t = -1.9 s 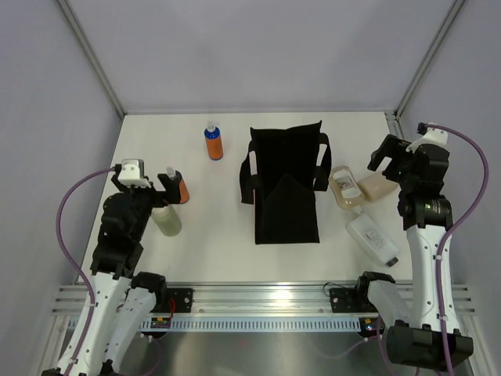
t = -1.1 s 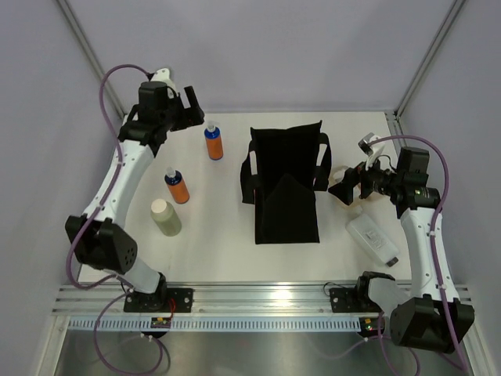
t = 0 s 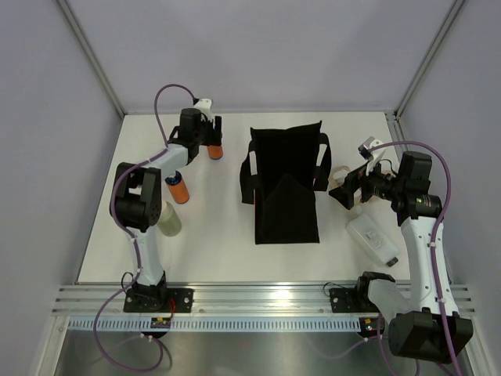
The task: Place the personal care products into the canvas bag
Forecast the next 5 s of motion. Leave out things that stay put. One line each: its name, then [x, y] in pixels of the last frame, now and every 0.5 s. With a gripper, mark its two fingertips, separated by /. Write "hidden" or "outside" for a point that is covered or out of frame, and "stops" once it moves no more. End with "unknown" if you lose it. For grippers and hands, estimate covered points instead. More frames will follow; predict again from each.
orange spray bottle with bright blue top: [214, 143] [213, 145] [229, 119] [273, 140] [292, 159] hidden [307, 163] stops
black canvas bag: [286, 183] [286, 183] [286, 183] [286, 183] [286, 183] [290, 175] [292, 171] stops
robot's left gripper: [205, 133]/[221, 135] [206, 133]/[220, 135] [213, 105]/[230, 108] [267, 122]/[283, 131] [295, 145]/[306, 157] [301, 143]/[313, 154] [301, 120]/[320, 136] [189, 129]/[220, 127] [158, 191]/[182, 177] [165, 186]/[185, 175] [174, 178]/[189, 174]

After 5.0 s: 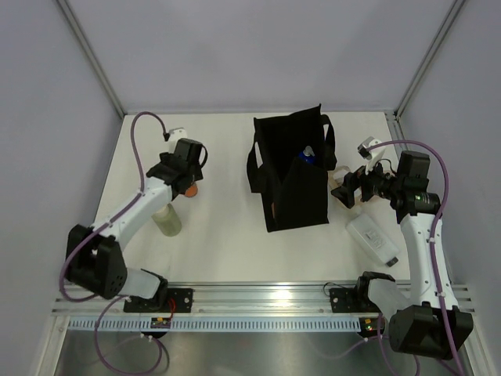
orange spray bottle with navy top: [186, 182] [247, 135] [293, 142] hidden hidden hidden hidden hidden hidden hidden hidden
clear bottle of amber liquid: [346, 189] [346, 189] [346, 189] [346, 189] [346, 189] [346, 189] [346, 189] [346, 189] [346, 189] [347, 182] [343, 109]
robot's left gripper: [176, 175]/[192, 171] [238, 111]/[256, 117] [287, 125]/[301, 135] [304, 156]/[312, 169] [312, 168]/[319, 179] [315, 153]/[329, 170] [282, 112]/[302, 135] [210, 178]/[233, 198] [203, 182]/[227, 201] [202, 182]/[226, 200] [199, 181]/[223, 199]
robot's right gripper: [332, 191]/[351, 175] [332, 191]/[351, 175] [332, 192]/[351, 176] [332, 193]/[351, 177] [332, 193]/[351, 177] [333, 192]/[353, 177] [345, 186]/[367, 179] [338, 192]/[361, 186] [334, 190]/[355, 183] [336, 190]/[356, 185] [362, 110]/[388, 100]

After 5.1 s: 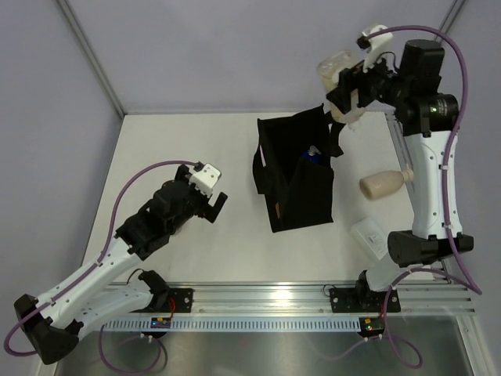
clear bottle of amber liquid: [341, 89] [290, 123] [296, 146] [287, 157] hidden [287, 174] stops
beige bottle: [384, 184] [384, 184] [384, 184] [384, 184] [384, 184] [384, 184] [384, 184] [384, 184] [381, 177] [380, 175] [380, 173]
robot's right gripper: [327, 95]/[351, 79] [278, 130]/[293, 117] [291, 157]/[306, 143] [281, 168]/[297, 156] [281, 175]/[297, 163] [293, 140]/[312, 121] [366, 155]/[391, 167] [375, 171]/[395, 189] [372, 169]/[389, 187] stops

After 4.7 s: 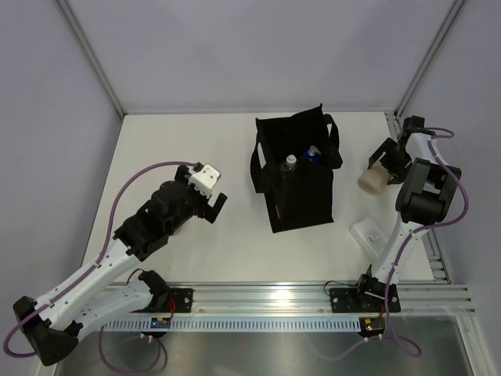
beige bottle: [380, 174] [380, 173] [379, 173] [378, 164] [374, 117] [313, 109] [295, 134] [293, 152] [289, 162] [298, 152] hidden
robot's left gripper: [198, 180]/[222, 199] [197, 180]/[222, 199] [199, 181]/[223, 199] [199, 181]/[224, 200] [198, 180]/[223, 199] [194, 179]/[220, 196] [193, 180]/[219, 197] [193, 179]/[218, 197] [193, 179]/[218, 197] [193, 180]/[220, 196] [185, 188]/[213, 188]
robot's right gripper: [370, 169]/[388, 184] [368, 171]/[389, 182] [366, 175]/[388, 183] [365, 177]/[386, 183] [369, 128]/[393, 130] [294, 113]/[313, 98] [287, 153]/[304, 139] [298, 175]/[311, 157] [294, 182]/[306, 167] [297, 167]/[312, 149] [310, 131]/[330, 113]

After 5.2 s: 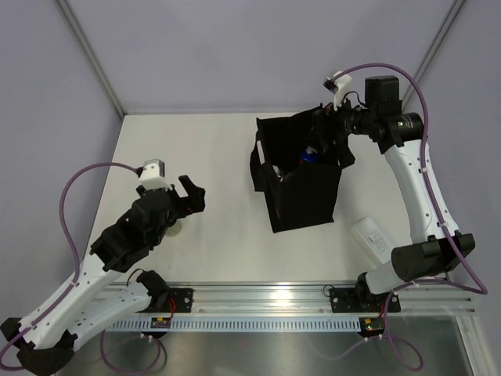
pale green bottle: [166, 218] hidden [166, 218] [171, 217] [220, 166] [272, 132] [280, 159] [291, 157] [287, 160] hidden hidden
robot's left gripper: [175, 195]/[203, 189] [156, 227]/[181, 210] [155, 221]/[176, 203] [158, 218]/[175, 206] [203, 160]/[223, 161] [267, 120]/[285, 128] [276, 147]/[289, 162] [288, 147]/[298, 164] [281, 148]/[291, 166] [274, 153]/[284, 171] [276, 152]/[285, 169]
robot's right gripper: [303, 141]/[321, 125] [325, 155]/[344, 135] [328, 167]/[343, 146] [328, 167]/[342, 147] [330, 166]/[344, 147] [335, 164]/[349, 146] stops

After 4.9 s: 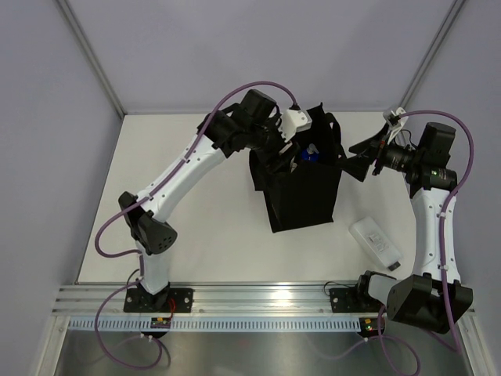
pale green bottle: hidden [265, 172] [272, 168] hidden [281, 168] stops
black canvas bag: [299, 169] [289, 170] [296, 169] stops
robot's left gripper: [278, 151]/[288, 169] [258, 163]/[269, 180] [276, 150]/[288, 166] [301, 153]/[312, 165] [288, 121]/[308, 139] [224, 140]/[249, 160] [199, 189]/[224, 206] [197, 193]/[222, 209] stops
robot's right gripper: [337, 163]/[349, 149] [337, 164]/[349, 150] [337, 164]/[349, 151] [337, 165]/[349, 152] [337, 166]/[349, 152] [347, 180]/[364, 160] [369, 235]/[388, 216] [366, 243]/[387, 228] [360, 241]/[381, 227] [357, 243]/[377, 232] [360, 227]/[379, 220]

